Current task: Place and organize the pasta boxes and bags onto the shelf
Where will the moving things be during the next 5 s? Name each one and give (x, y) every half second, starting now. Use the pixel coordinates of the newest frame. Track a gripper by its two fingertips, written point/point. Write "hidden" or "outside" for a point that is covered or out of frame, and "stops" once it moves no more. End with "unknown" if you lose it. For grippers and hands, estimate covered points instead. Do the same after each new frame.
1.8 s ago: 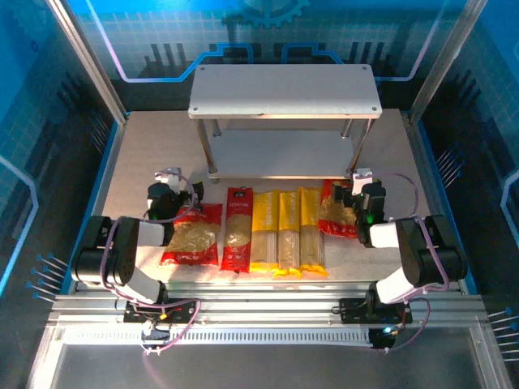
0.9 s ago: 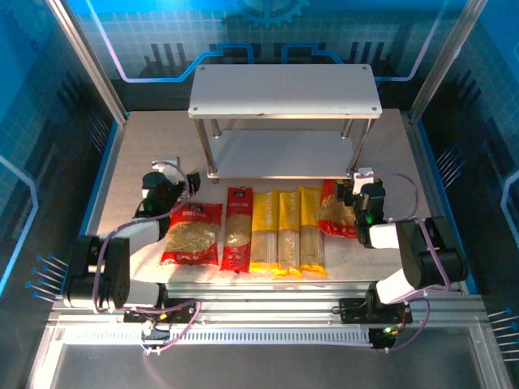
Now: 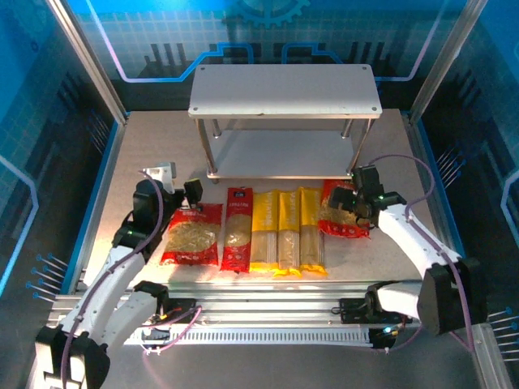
wide red bag of short pasta: (344, 208) (344, 208) (344, 207) (345, 205) (345, 205) (345, 209) (335, 201) (321, 180) (318, 168) (325, 170) (331, 153)
robot's right gripper: (336, 199)/(364, 207) (338, 206)/(365, 214) (337, 207)/(361, 213) (345, 206)/(351, 208) (345, 206)/(350, 207) (349, 209)/(352, 209) (344, 203)/(347, 203) (321, 176)/(324, 176) (319, 162)/(322, 162) (329, 167)/(332, 167) (340, 164)/(343, 163)

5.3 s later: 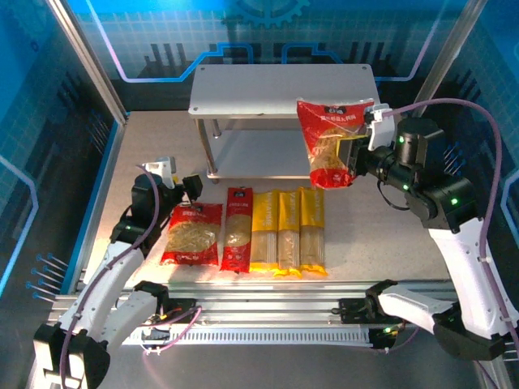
wide red bag of short pasta: (334, 143) (336, 123) (343, 89) (341, 81) (339, 76) (337, 79) (337, 80) (340, 81) (341, 82) stops
robot's right gripper: (340, 142)/(344, 141) (339, 121)/(343, 120) (348, 87)/(352, 87) (348, 71)/(352, 71) (343, 70)/(347, 70) (341, 69)/(344, 69) (335, 74)/(358, 74) (355, 68)/(367, 68) (350, 86)/(351, 86) (352, 104)/(353, 105) (352, 100)/(366, 101)

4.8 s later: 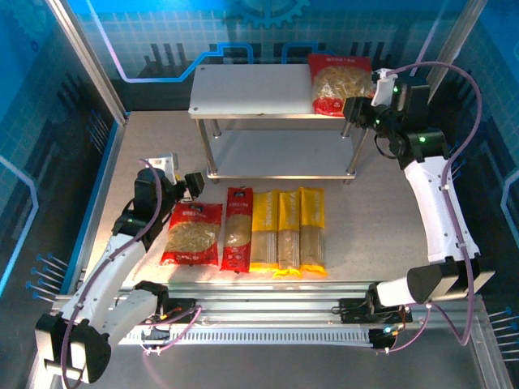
yellow spaghetti pack: (311, 230) (311, 230) (311, 230) (311, 230) (311, 230) (316, 230) (322, 229) (320, 228) (317, 225) (316, 217) (308, 180)
robot's left gripper: (179, 176)/(198, 174) (178, 177)/(198, 175) (193, 187)/(213, 188) (195, 191)/(216, 192) (196, 191)/(216, 193) (195, 191)/(216, 193) (196, 191)/(216, 192) (196, 191)/(216, 192) (196, 191)/(216, 192) (196, 190)/(216, 192) (196, 182)/(217, 183)
robot's right gripper: (347, 104)/(358, 104) (356, 107)/(373, 107) (312, 208)/(329, 204) (303, 233)/(327, 232) (301, 232)/(326, 231) (303, 230)/(327, 229) (310, 230)/(335, 231) (311, 233)/(332, 231) (312, 233)/(321, 232) (313, 227)/(321, 226) (305, 194)/(312, 190)

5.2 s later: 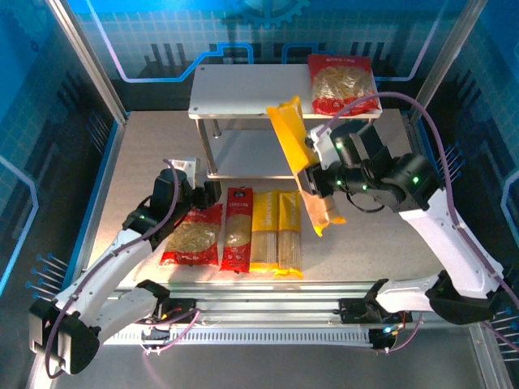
yellow spaghetti pack: (305, 165) (278, 90) (285, 65) (287, 65) (288, 67) (286, 73) (285, 79) stops
robot's left gripper: (196, 182)/(216, 183) (196, 180)/(216, 182) (196, 180)/(216, 182) (196, 180)/(217, 182) (196, 180)/(217, 182) (195, 181)/(216, 184) (195, 181)/(216, 184) (194, 181)/(216, 183) (194, 185)/(216, 187) (225, 209)/(245, 215) (232, 220)/(254, 224)
robot's right gripper: (301, 176)/(309, 172) (273, 101)/(281, 97) (279, 76)/(288, 73) (282, 75)/(290, 73) (282, 72)/(289, 71) (282, 71)/(290, 71) (278, 74)/(292, 73) (274, 76)/(295, 74) (274, 61)/(300, 58) (314, 128)/(343, 121) (328, 185)/(355, 180)

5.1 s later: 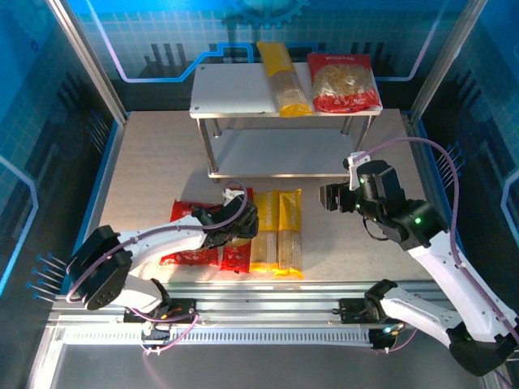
red spaghetti pack: (238, 230) (237, 230) (236, 230) (233, 225) (222, 200) (219, 148) (230, 87) (235, 70) (238, 74) (241, 81) (242, 86)
robot's left gripper: (227, 221)/(251, 223) (227, 227)/(249, 228) (234, 226)/(246, 227) (230, 228)/(235, 228) (219, 198)/(224, 199) (219, 147)/(225, 148) (222, 86)/(229, 87) (233, 71)/(238, 70) (232, 77)/(241, 75) (229, 75)/(240, 73) (209, 73)/(213, 72)
robot's right gripper: (326, 188)/(353, 183) (326, 188)/(353, 183) (325, 188)/(353, 183) (324, 186)/(351, 182) (321, 186)/(348, 181) (314, 183)/(340, 179) (309, 181)/(334, 177) (312, 180)/(337, 175) (316, 179)/(341, 175) stops

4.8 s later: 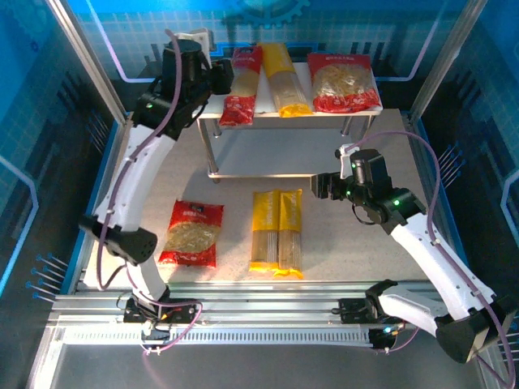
red spaghetti pack: (242, 86) (242, 86) (243, 86) (244, 85) (245, 85) (246, 84) (252, 84) (260, 83) stops
robot's left gripper: (217, 68)/(226, 66) (215, 92)/(219, 92) (221, 100)/(225, 100) (229, 100)/(235, 100) (206, 87)/(215, 86) (215, 81)/(223, 80) (226, 78)/(235, 77) (236, 76)/(246, 76) (239, 74)/(250, 74) (222, 81)/(235, 80) (187, 149)/(210, 150)

